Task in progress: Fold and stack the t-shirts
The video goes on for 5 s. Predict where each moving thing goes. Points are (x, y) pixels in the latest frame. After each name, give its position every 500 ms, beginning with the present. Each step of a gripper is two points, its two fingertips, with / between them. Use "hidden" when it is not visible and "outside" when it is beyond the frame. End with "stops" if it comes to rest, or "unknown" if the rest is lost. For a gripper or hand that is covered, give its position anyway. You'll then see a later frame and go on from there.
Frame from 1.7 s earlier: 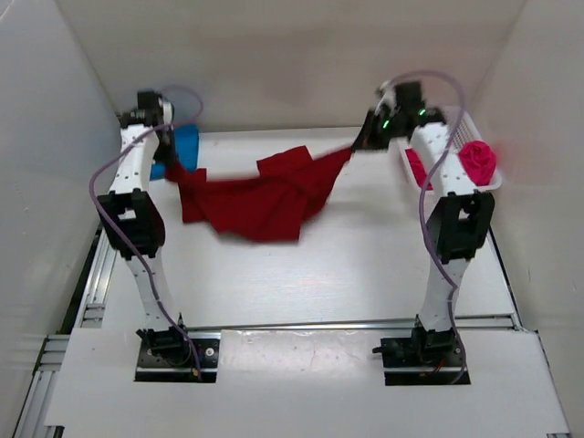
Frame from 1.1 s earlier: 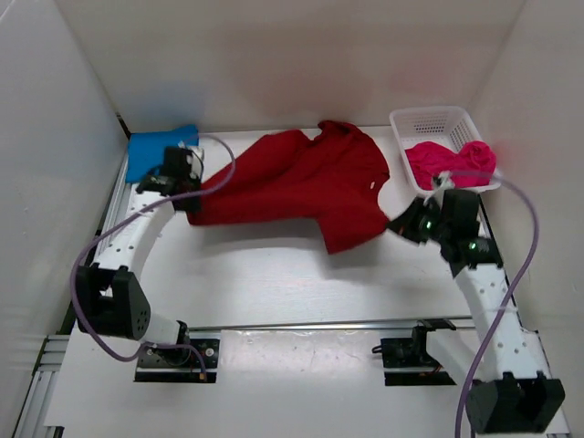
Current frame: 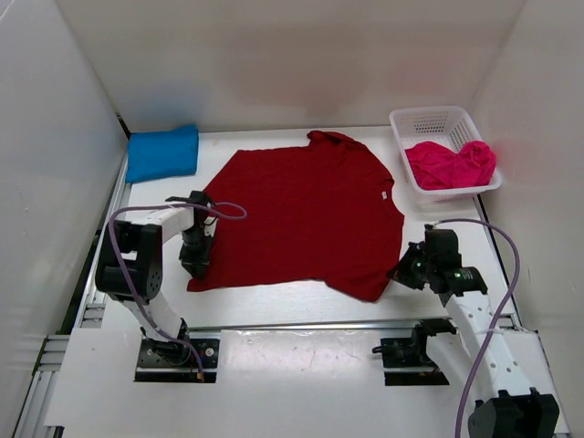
dark red t-shirt: (304, 217) (302, 177) (302, 170) (295, 204) (288, 232) (288, 230) (288, 228) (288, 225) (288, 225) (288, 225) (287, 231)
robot's left gripper: (195, 277)/(199, 277) (205, 194)/(206, 194) (189, 137)/(191, 137) (179, 258)/(181, 258) (172, 282)/(174, 283) (174, 273)/(175, 273) (181, 259)/(184, 260) (171, 250)/(186, 251) (150, 261)/(171, 255) (168, 274)/(188, 270) (181, 270)/(183, 270)
robot's right gripper: (388, 273)/(388, 273) (389, 183)/(389, 183) (450, 132)/(450, 132) (400, 266)/(400, 266) (389, 276)/(389, 276) (388, 267)/(388, 267) (383, 232)/(383, 232) (373, 220)/(381, 223) (374, 237)/(398, 245) (373, 272)/(397, 284) (387, 277)/(387, 277)

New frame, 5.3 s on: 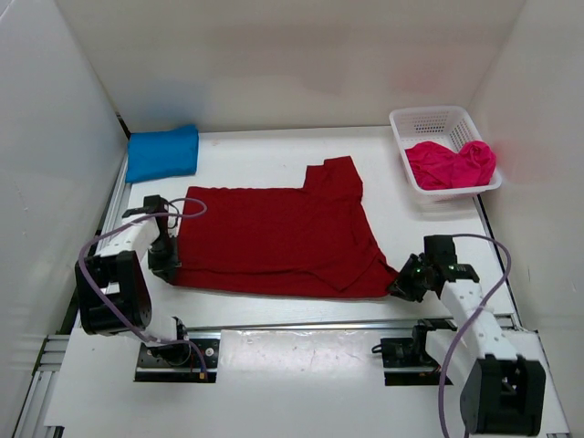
robot's left gripper: (167, 281)/(172, 280) (165, 262)/(185, 265) (183, 266)/(201, 273) (180, 264)/(198, 271) (177, 261)/(196, 269) (176, 261)/(195, 269) (175, 260)/(192, 268) (174, 259)/(193, 268) (165, 261)/(191, 272) (168, 239)/(194, 249) (154, 235)/(182, 242)
robot's right gripper: (387, 287)/(393, 292) (378, 257)/(395, 268) (354, 225)/(370, 225) (350, 227)/(359, 226) (351, 233)/(360, 232) (362, 229)/(362, 229) (387, 221)/(390, 222) (374, 225)/(384, 226) (353, 267)/(376, 270) (369, 286)/(393, 294) (378, 286)/(402, 298)

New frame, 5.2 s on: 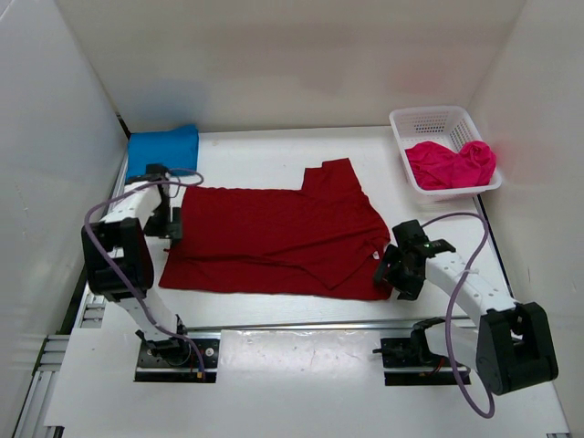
robot's left gripper: (141, 248)/(172, 248) (150, 276)/(181, 272) (154, 277)/(181, 270) (169, 291)/(172, 291) (153, 219)/(184, 221) (310, 265)/(322, 289) (325, 280)/(332, 297) (325, 288)/(330, 301) (329, 281)/(335, 297) stops
robot's right gripper: (375, 283)/(398, 296) (375, 283)/(393, 295) (380, 288)/(383, 290) (385, 290)/(385, 290) (391, 253)/(401, 258) (372, 247)/(380, 251) (370, 244)/(378, 248) (367, 247)/(376, 251) (369, 253)/(378, 257) stops

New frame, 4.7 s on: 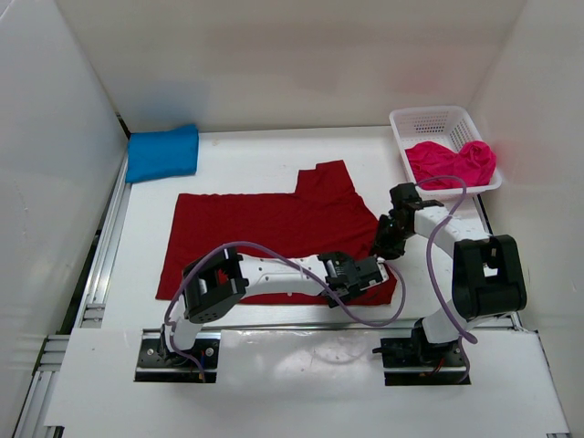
robot's left gripper: (324, 277)/(332, 296) (325, 281)/(330, 294) (325, 286)/(326, 287) (326, 281)/(334, 300) (327, 285)/(332, 300) (330, 284)/(335, 296) (330, 289)/(331, 290) (315, 260)/(316, 261) (306, 248)/(308, 250) (297, 239)/(301, 243) (276, 212)/(296, 227)
robot's right gripper: (369, 255)/(378, 259) (371, 256)/(378, 259) (367, 253)/(375, 256) (370, 254)/(371, 254) (370, 251)/(370, 251) (370, 250)/(370, 250) (371, 250)/(371, 250) (369, 230)/(369, 230) (361, 221)/(361, 221) (360, 220)/(360, 220) (356, 203)/(373, 209)

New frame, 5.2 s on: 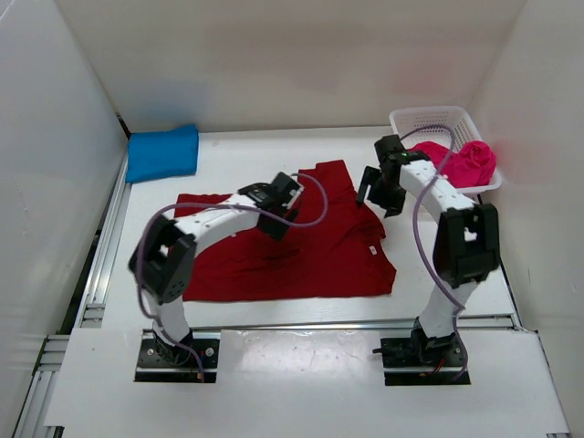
dark red t-shirt: (278, 241) (278, 241) (278, 243) (277, 251) (277, 260) (277, 260) (277, 260) (277, 260) (277, 261) (277, 265) (276, 277)
robot's left gripper: (249, 217)/(272, 233) (146, 287)/(178, 287) (166, 291)/(173, 290) (162, 306)/(164, 305) (129, 289)/(163, 284) (146, 217)/(174, 210) (160, 206)/(187, 201) (167, 206)/(187, 203) (178, 210)/(179, 209) (171, 228)/(173, 228) (162, 243)/(164, 243)
robot's right gripper: (360, 207)/(385, 215) (375, 287)/(402, 299) (378, 285)/(381, 287) (389, 293)/(389, 293) (387, 249)/(405, 264) (335, 160)/(353, 169) (327, 164)/(340, 172) (330, 173)/(330, 173) (335, 183)/(335, 183) (353, 195)/(353, 195) (366, 247)/(366, 247)

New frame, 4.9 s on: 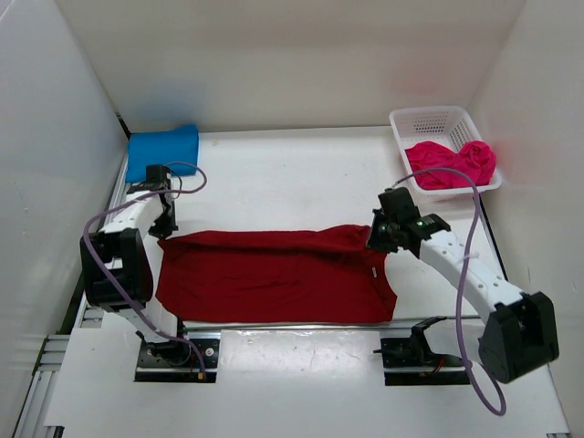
robot's left gripper: (162, 238)/(163, 238) (160, 243)/(161, 243) (161, 264)/(163, 264) (156, 265)/(167, 265) (206, 194)/(230, 201) (317, 243)/(327, 251) (328, 249)/(336, 256) (323, 249)/(331, 256) (324, 251)/(329, 256) (321, 257)/(322, 257) (308, 271)/(308, 271)
robot's right gripper: (366, 245)/(366, 245) (366, 252)/(366, 252) (372, 279)/(372, 279) (368, 285)/(368, 285) stops

